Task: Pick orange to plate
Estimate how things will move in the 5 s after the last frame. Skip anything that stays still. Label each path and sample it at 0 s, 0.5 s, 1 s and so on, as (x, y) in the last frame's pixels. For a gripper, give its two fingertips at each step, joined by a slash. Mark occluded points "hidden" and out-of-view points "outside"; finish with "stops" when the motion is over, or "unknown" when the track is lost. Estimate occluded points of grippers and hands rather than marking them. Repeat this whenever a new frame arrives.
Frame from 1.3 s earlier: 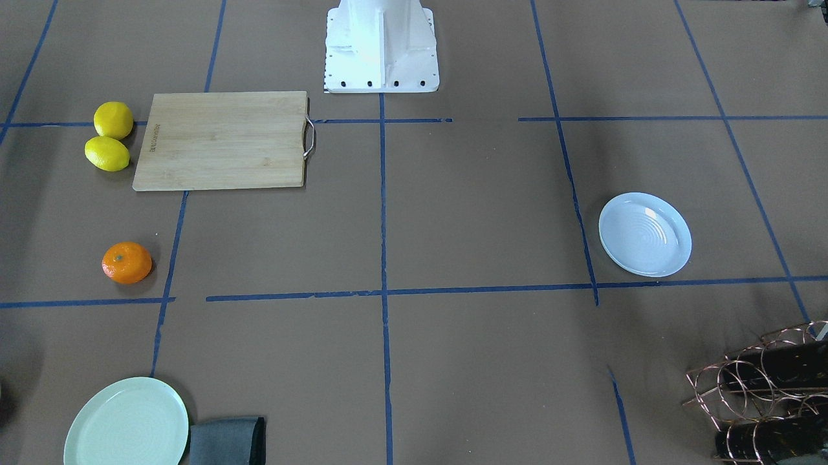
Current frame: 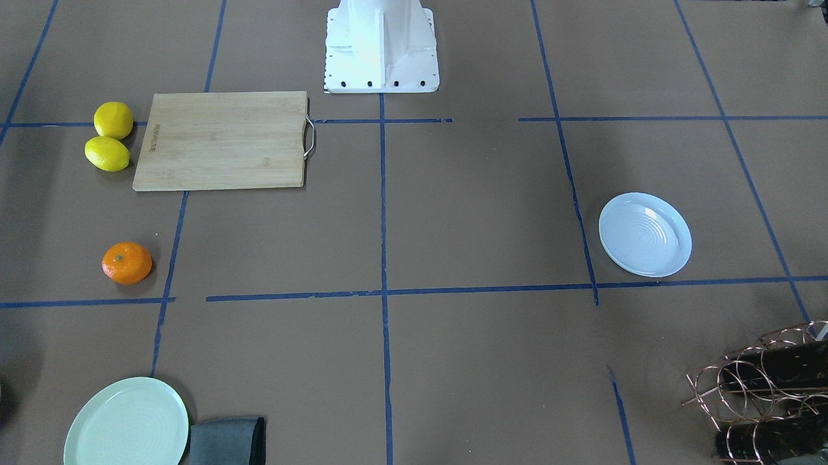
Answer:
robot's left gripper: outside (827, 229)/(770, 204) (799, 231)/(747, 216) (766, 238)/(719, 234) (729, 238)/(687, 238) (718, 237)/(677, 238) (713, 236)/(673, 237) (705, 235)/(666, 235) (692, 237)/(673, 237) (679, 237)/(678, 237) (679, 231)/(677, 231)

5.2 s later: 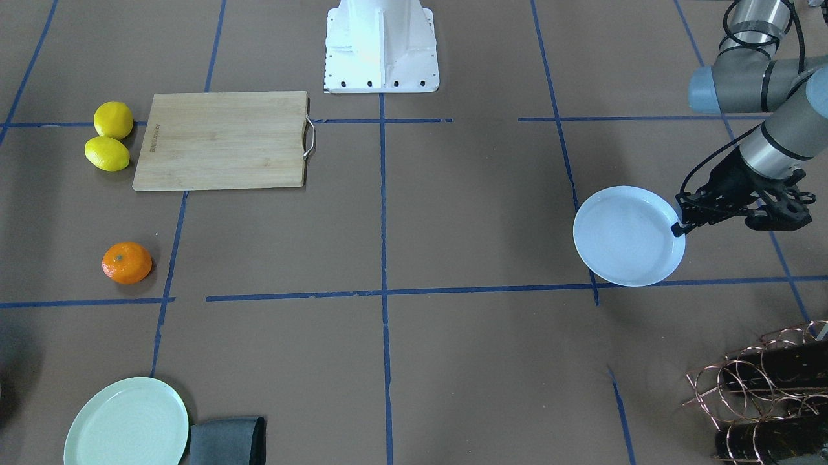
pale blue plate: (629, 235) (544, 236) (459, 237) (392, 238) stops
robot's left gripper: (675, 234)/(674, 234) (596, 237)/(595, 238) (460, 216)/(458, 217) (436, 222)/(433, 223) (456, 218)/(427, 222) (511, 229)/(467, 231) (535, 230)/(487, 231) stops
robot's right gripper: outside outside outside (11, 204)/outside (37, 208)/outside (76, 231)/(24, 235) (118, 247)/(67, 252) (149, 248)/(99, 254) (153, 250)/(104, 256) (155, 257)/(106, 262) (150, 259)/(100, 264)

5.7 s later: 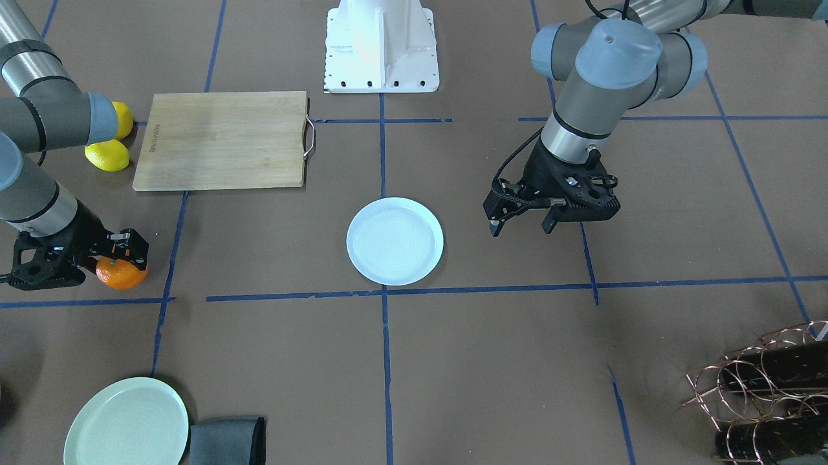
orange: (120, 267) (200, 263) (278, 258) (356, 253) (405, 250) stops
robot's left gripper: (543, 231)/(495, 232) (577, 237)/(527, 236) (646, 245)/(590, 237) (668, 244)/(611, 235) (669, 243)/(612, 233) (691, 242)/(635, 232) (790, 231)/(729, 222) outside outside outside outside
robot's right gripper: (143, 266)/(102, 270) (215, 263)/(176, 264) (342, 246)/(305, 244) (415, 249)/(379, 246) (420, 244)/(376, 239) (373, 237)/(325, 231) (219, 235)/(164, 239) (2, 240)/outside outside outside outside

